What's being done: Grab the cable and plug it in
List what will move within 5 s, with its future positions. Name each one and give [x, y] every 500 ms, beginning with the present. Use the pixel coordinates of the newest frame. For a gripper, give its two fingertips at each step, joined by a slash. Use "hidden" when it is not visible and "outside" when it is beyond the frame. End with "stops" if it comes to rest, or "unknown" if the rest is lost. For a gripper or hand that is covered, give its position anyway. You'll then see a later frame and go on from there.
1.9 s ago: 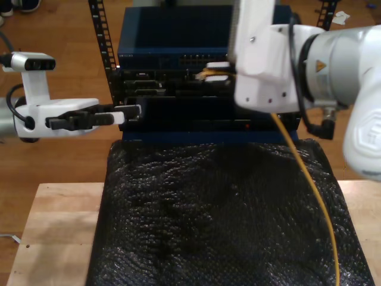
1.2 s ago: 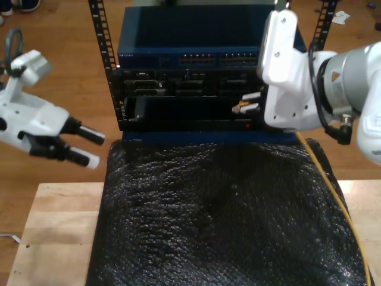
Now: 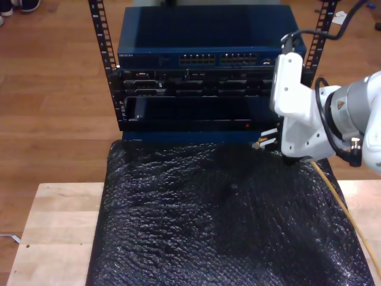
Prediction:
yellow ethernet cable: [331, 187] [329, 194] [328, 195] [327, 196] [327, 198] [328, 198] [329, 197] [330, 197] [332, 197] [333, 195] [327, 175]
robot's right gripper: [270, 145]/[270, 139] [271, 159]/[272, 154] [271, 163]/[272, 158] [272, 168]/[273, 163] [273, 175]/[274, 170] [276, 173]/[276, 168] [277, 174]/[277, 169] [278, 175]/[278, 170] [282, 178]/[282, 172] [282, 178]/[283, 173] [291, 146]/[292, 141]

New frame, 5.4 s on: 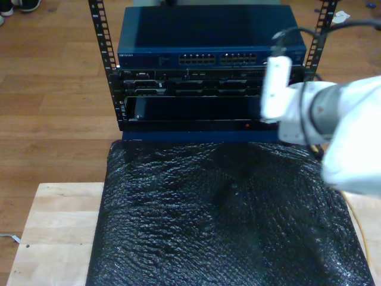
yellow ethernet cable: [321, 155] [312, 148] [310, 145] [307, 150] [300, 150] [299, 143] [303, 142] [308, 140] [313, 141] [314, 143] [314, 147]
robot's right gripper: [277, 120]/[278, 115] [263, 94]/[263, 90] [259, 76]/[260, 71] [250, 74]/[251, 69] [234, 74]/[234, 70] [232, 56]/[232, 52] [241, 52]/[241, 47] [246, 55]/[246, 51] [255, 54]/[255, 50] [256, 60]/[257, 56] [257, 70]/[258, 67]

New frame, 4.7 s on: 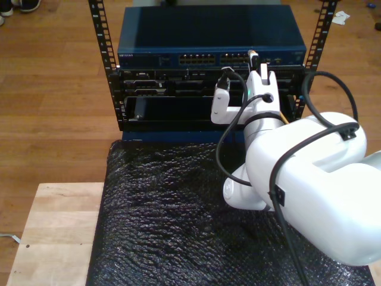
robot's right gripper: [255, 63]/[256, 60] [262, 72]/[263, 69] [264, 70]/[265, 67] [261, 70]/[262, 67] [261, 68]/[262, 65] [261, 68]/[262, 64] [258, 68]/[259, 65] [258, 68]/[259, 65] [259, 67]/[259, 64] [262, 66]/[262, 63] [258, 63]/[258, 60]

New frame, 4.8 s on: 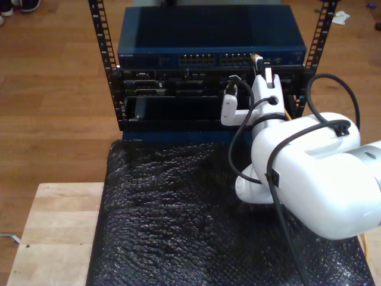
robot's right gripper: [261, 65]/[262, 62] [257, 63]/[257, 60] [258, 65]/[258, 62] [257, 66]/[257, 63] [256, 66]/[257, 63] [253, 68]/[256, 57] [254, 77]/[258, 57] [305, 83]/[308, 52] [377, 111]/[373, 78] outside outside

